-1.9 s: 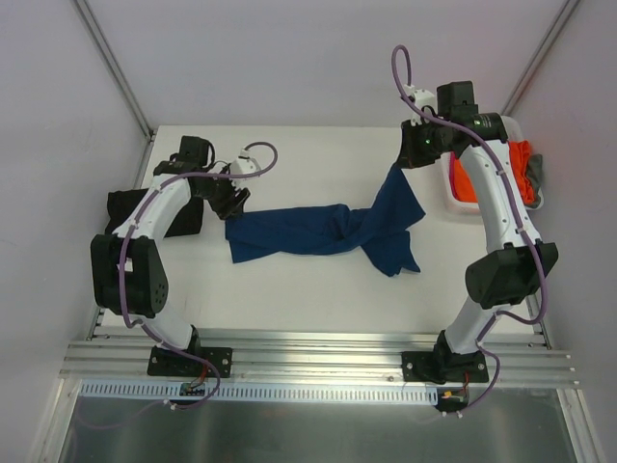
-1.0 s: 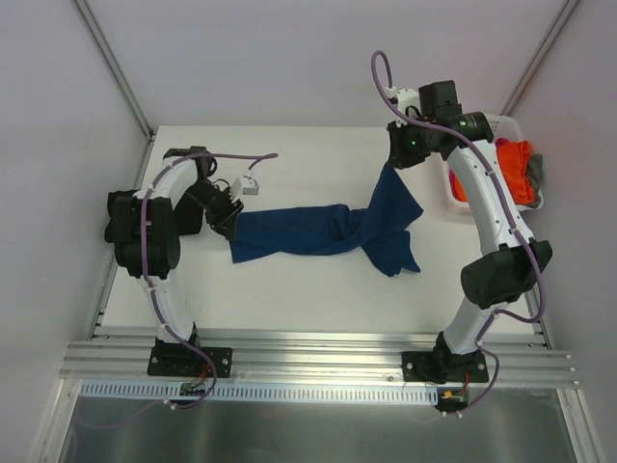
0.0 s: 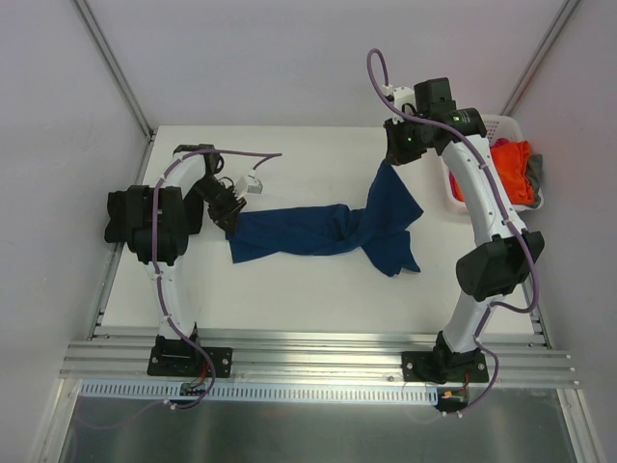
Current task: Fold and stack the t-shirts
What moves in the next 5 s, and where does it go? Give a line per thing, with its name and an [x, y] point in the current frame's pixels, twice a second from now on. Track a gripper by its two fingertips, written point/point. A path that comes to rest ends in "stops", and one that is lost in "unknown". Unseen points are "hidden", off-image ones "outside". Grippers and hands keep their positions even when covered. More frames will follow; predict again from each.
robot's left gripper: [233, 232]/[234, 234] [235, 232]/[237, 235] [237, 240]/[237, 240] [233, 221]/[233, 221] [231, 224]/[235, 231] [228, 230]/[232, 238] [231, 235]/[234, 243] [236, 228]/[239, 235] [239, 230]/[240, 231] [231, 184]/[232, 185] [211, 169]/[212, 170]
robot's right gripper: [387, 162]/[387, 162] [387, 162]/[387, 162] [389, 161]/[389, 161] [394, 158]/[394, 158] [419, 146]/[419, 146] [415, 151]/[415, 151] [415, 155]/[415, 155] [416, 157]/[416, 157] [416, 157]/[416, 157] [464, 126]/[464, 126] [495, 145]/[495, 145]

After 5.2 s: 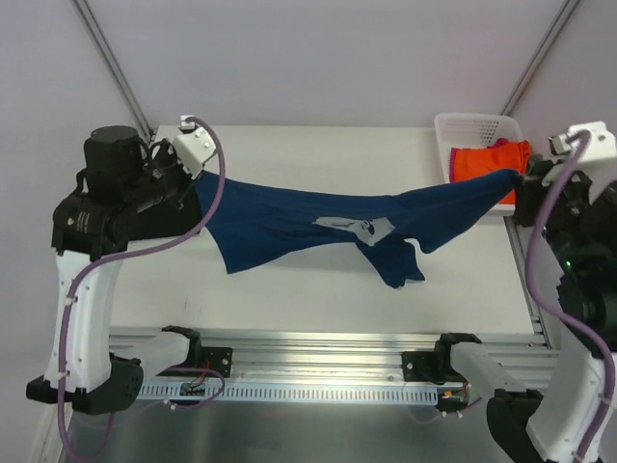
navy Mickey Mouse t-shirt: [342, 220] [374, 234] [343, 232] [336, 209] [335, 207] [342, 200] [354, 248] [336, 170] [388, 164] [366, 198] [326, 215]
robot's left gripper: [197, 170]/[199, 172] [189, 136]/[190, 138] [228, 158]/[229, 160] [234, 141]/[235, 142] [225, 147]/[226, 148] [193, 152]/[195, 154] [169, 163]/[171, 165] [179, 71]/[180, 72] [133, 114]/[135, 116] [164, 96]/[166, 98] [207, 158]/[208, 159]
robot's right gripper: [515, 173]/[515, 173] [581, 120]/[581, 120] [464, 120]/[464, 120] [431, 111]/[431, 111] [425, 121]/[425, 121] [502, 149]/[502, 149] [572, 188]/[572, 188] [534, 70]/[534, 70] outside [615, 92]/[615, 92] [473, 148]/[473, 148]

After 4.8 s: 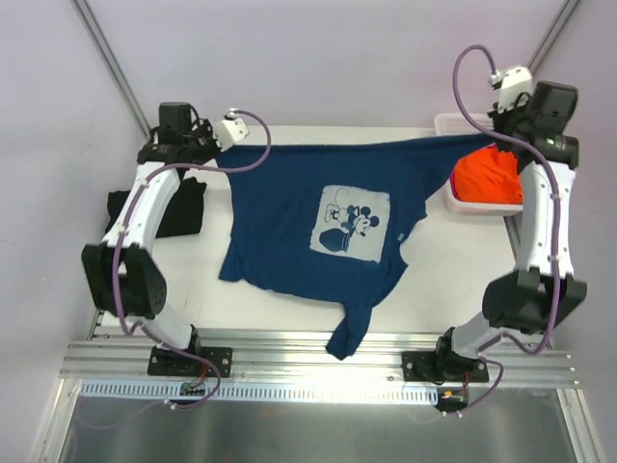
navy Mickey Mouse t-shirt: [334, 218] [314, 210] [329, 227] [377, 269] [334, 275] [328, 235] [311, 221] [335, 182] [374, 235] [332, 181] [327, 190]
robot's left gripper: [207, 147]/[208, 148] [198, 146]/[199, 147] [194, 167]/[195, 168] [171, 183]/[173, 185] [116, 175]/[119, 176] [161, 125]/[163, 127] [202, 125]/[204, 126] [193, 107]/[194, 108] [152, 153]/[154, 155] [190, 78]/[191, 79] [211, 127]/[212, 129]
robot's right gripper: [502, 133]/[502, 133] [447, 129]/[447, 129] [477, 170]/[477, 170] outside [592, 253]/[592, 253] [582, 148]/[582, 148] [466, 159]/[466, 159] [502, 127]/[502, 127] outside [552, 79]/[552, 79] [467, 137]/[467, 137]

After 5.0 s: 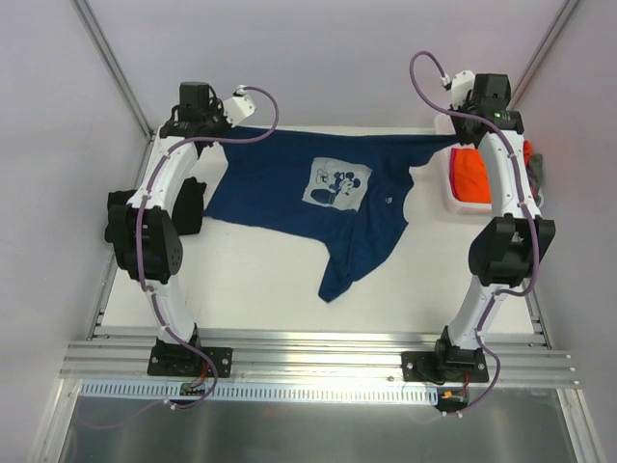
navy Mickey Mouse t-shirt: [327, 190] [352, 198] [396, 294] [332, 273] [325, 245] [319, 219] [313, 208] [312, 211] stops
robot's left gripper: [211, 125]/[212, 127] [192, 147]/[193, 148] [193, 230]/[195, 231] [221, 177]/[223, 178] [232, 163]/[233, 164] [223, 137]/[224, 138] [211, 131]/[212, 132] [210, 145]/[211, 146] [205, 147]/[206, 148] [212, 156]/[213, 157] [218, 151]/[219, 152]
robot's right gripper: [468, 134]/[468, 134] [516, 163]/[516, 163] [610, 250]/[610, 250] [455, 154]/[455, 154] [426, 129]/[426, 129] [422, 113]/[422, 113] [421, 117]/[421, 117] [418, 133]/[418, 133] [409, 153]/[409, 153] [416, 146]/[416, 146] [430, 148]/[430, 148]

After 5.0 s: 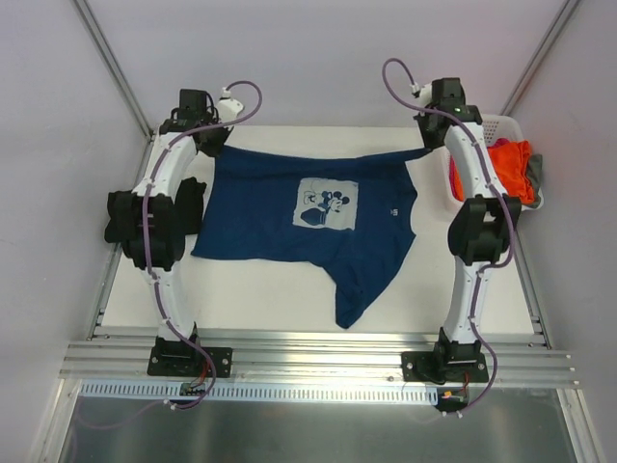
navy Mickey Mouse t-shirt: [314, 215] [335, 195] [351, 219] [368, 245] [363, 226] [372, 155] [443, 197] [380, 228] [343, 204] [326, 188] [333, 204]
robot's left gripper: [218, 149]/[220, 150] [213, 113]/[214, 114] [201, 139]/[203, 141] [165, 145]/[167, 147] [183, 75]/[186, 76] [218, 71]/[220, 73] [180, 131]/[182, 133] [204, 94]/[206, 96] [230, 150]/[230, 151] [223, 137]/[224, 138] [232, 172]/[234, 173]
robot's right gripper: [434, 146]/[434, 146] [501, 118]/[501, 118] [524, 170]/[524, 170] outside outside [586, 90]/[586, 90] outside outside [466, 135]/[466, 135] [430, 146]/[430, 146] [457, 182]/[457, 182]

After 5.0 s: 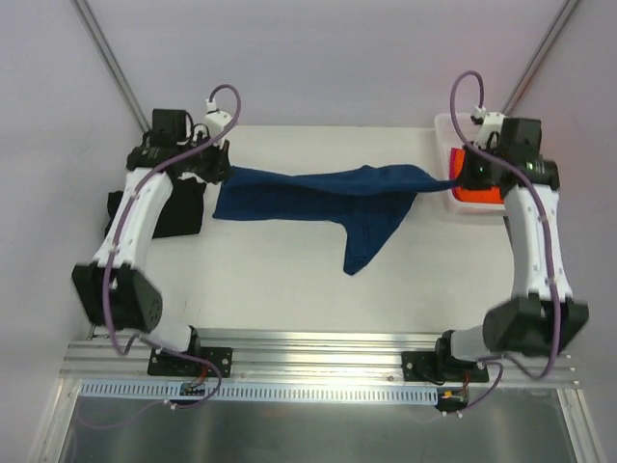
navy Mickey Mouse t-shirt: [333, 200] [339, 273] [323, 259] [367, 207] [407, 236] [352, 256] [331, 227] [340, 205] [340, 208] stops
robot's left gripper: [232, 172]/[234, 173] [223, 250]/[224, 251] [202, 144]/[204, 145] [200, 130]/[202, 132] [175, 146]/[177, 148] [213, 136]/[214, 137] [236, 148]/[237, 149] [238, 152]/[238, 153] [235, 164]/[235, 165] [232, 169]/[233, 170] [230, 178]/[230, 179]
robot's right gripper: [457, 182]/[457, 182] [476, 271]/[476, 271] [519, 199]/[519, 199] [583, 142]/[583, 142] outside [538, 126]/[538, 126] [461, 127]/[461, 127] [432, 142]/[432, 142] [434, 159]/[434, 159] [438, 173]/[438, 173] [437, 184]/[437, 184]

